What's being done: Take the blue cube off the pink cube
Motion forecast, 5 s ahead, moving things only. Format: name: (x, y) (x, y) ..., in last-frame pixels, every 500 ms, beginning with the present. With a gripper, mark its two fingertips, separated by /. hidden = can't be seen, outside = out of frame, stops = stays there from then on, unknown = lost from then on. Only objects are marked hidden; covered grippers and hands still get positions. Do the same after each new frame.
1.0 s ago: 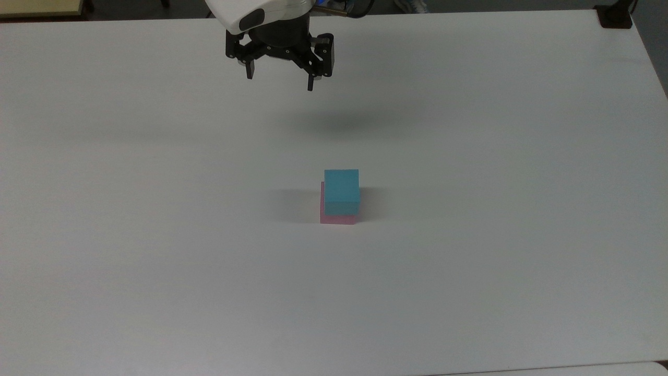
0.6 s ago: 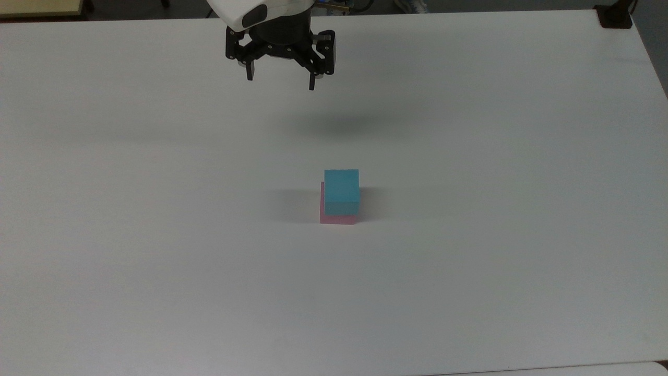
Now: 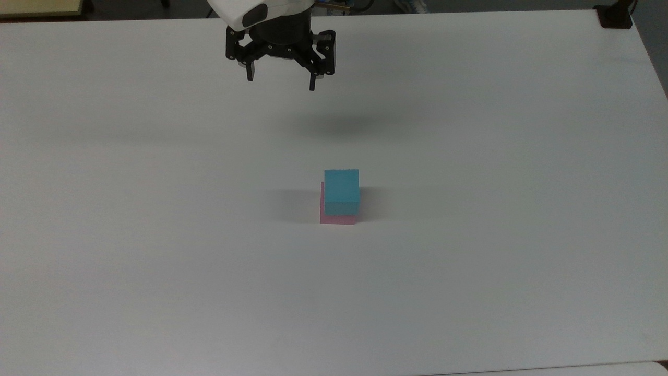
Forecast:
blue cube: (341, 192) (341, 192) (341, 192) (340, 192) (339, 192) (341, 194) (341, 193) (341, 193) (342, 193) (322, 191) (280, 189)
gripper: (254, 79)/(309, 87) (290, 118)/(343, 125) (325, 154)/(375, 165) (328, 176)/(377, 186) (321, 179)/(369, 189) (322, 182)/(370, 192) (335, 180)/(385, 189) (323, 181)/(372, 191) (322, 180)/(369, 189) (326, 185)/(356, 190) (268, 177)/(297, 184)

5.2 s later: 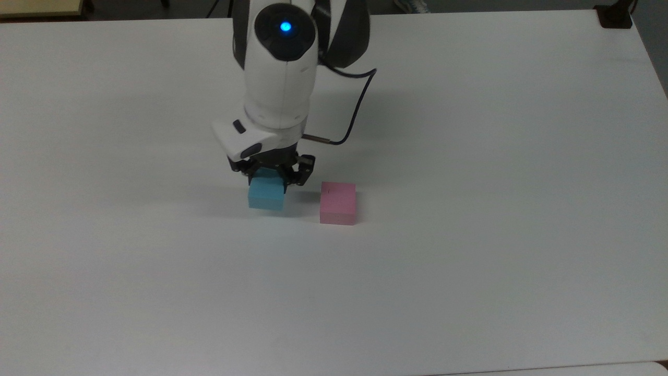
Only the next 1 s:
blue cube: (267, 188) (246, 204) (246, 204)
gripper: (255, 180)/(284, 187) (230, 190)/(275, 200) (270, 135)/(321, 145)

